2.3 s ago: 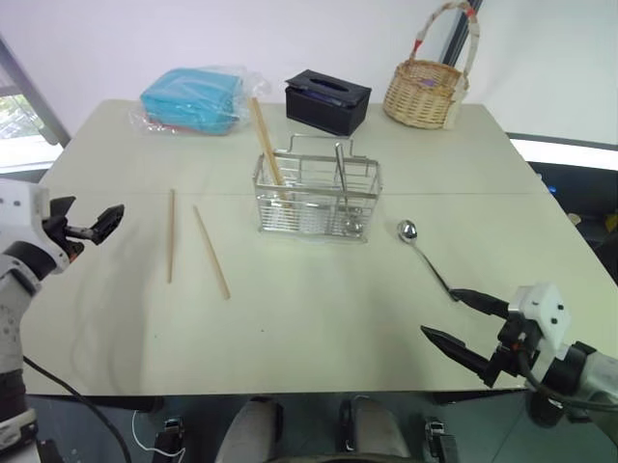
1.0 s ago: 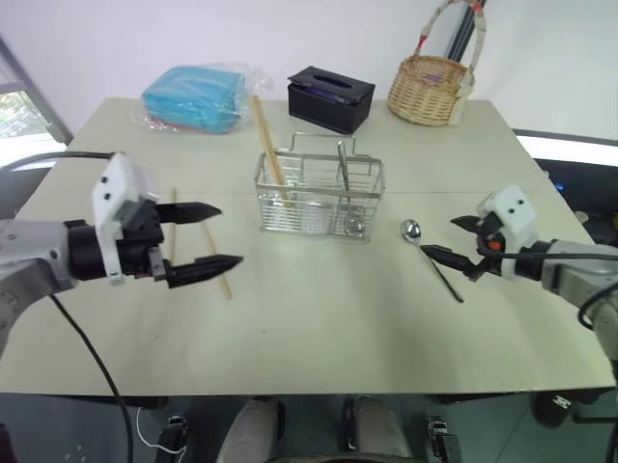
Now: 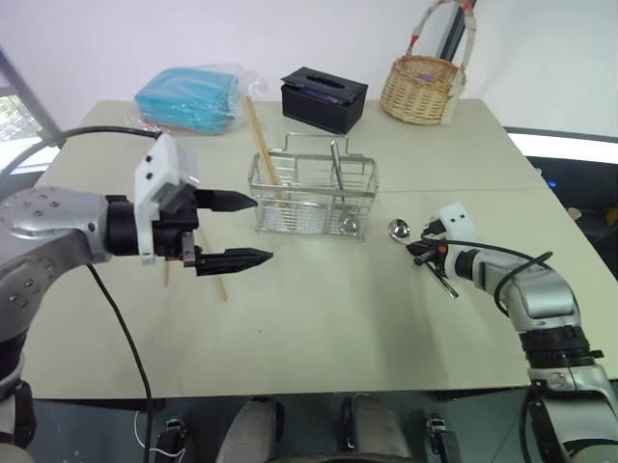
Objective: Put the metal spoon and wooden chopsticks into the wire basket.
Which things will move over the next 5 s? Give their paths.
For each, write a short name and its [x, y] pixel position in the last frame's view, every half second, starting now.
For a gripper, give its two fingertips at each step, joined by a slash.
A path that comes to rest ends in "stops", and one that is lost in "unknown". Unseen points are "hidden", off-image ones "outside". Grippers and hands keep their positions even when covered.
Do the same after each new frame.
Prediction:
metal spoon: [423, 258] [411, 158] [351, 101] [338, 157] [330, 191] [332, 191] [336, 190] [340, 191] [345, 191] stops
wooden chopstick: [167, 237] [164, 239] [161, 240] [159, 240] [159, 240] [162, 238] [167, 234] [171, 233] [175, 232] [197, 182] [240, 113]
left gripper: [258, 204]/[274, 255] [249, 177]/[269, 225] [241, 155]/[267, 201] [226, 146]/[256, 191] [182, 129]/[220, 163] [132, 148]/[171, 159] [146, 213]/[172, 214] [159, 216]/[177, 217] [171, 218]/[182, 220] [195, 169]/[202, 170] [237, 96]/[245, 96]
right gripper: [422, 234]/[407, 247] [407, 136]/[397, 144] [348, 85]/[341, 89] [353, 93]/[329, 96] [380, 81]/[345, 93] [401, 117]/[374, 149] [381, 214]/[364, 253] [384, 217]/[365, 254] [388, 220]/[366, 255] [393, 219]/[368, 252] [399, 216]/[370, 246]

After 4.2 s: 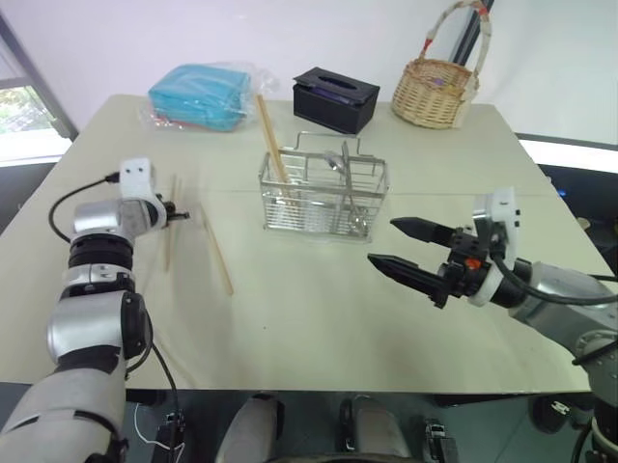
wooden chopstick: [171, 223] [214, 154] [258, 86] [277, 88] [282, 134] [276, 145] stops
wooden chopstick: [216, 248] [218, 248] [219, 249] [217, 248] hidden [212, 248] [215, 248] [219, 248] [201, 210] [168, 63] [269, 79]
left gripper: [170, 212]/[177, 214] [212, 139]/[219, 140] [254, 67]/[262, 66] [270, 68]/[283, 67] [254, 90]/[295, 85] [182, 60]/[227, 54] [183, 195]/[214, 197] [197, 213]/[215, 214] [190, 173]/[198, 174] [134, 13]/[142, 14] [251, 17]/[266, 15]
right gripper: [390, 221]/[367, 256] [395, 218]/[369, 249] [401, 215]/[371, 243] [410, 216]/[381, 243] [414, 218]/[384, 245] [412, 217]/[383, 244] [386, 220]/[361, 251] [382, 227]/[355, 256] [384, 225]/[357, 254] [392, 216]/[365, 246] [402, 218]/[372, 245]

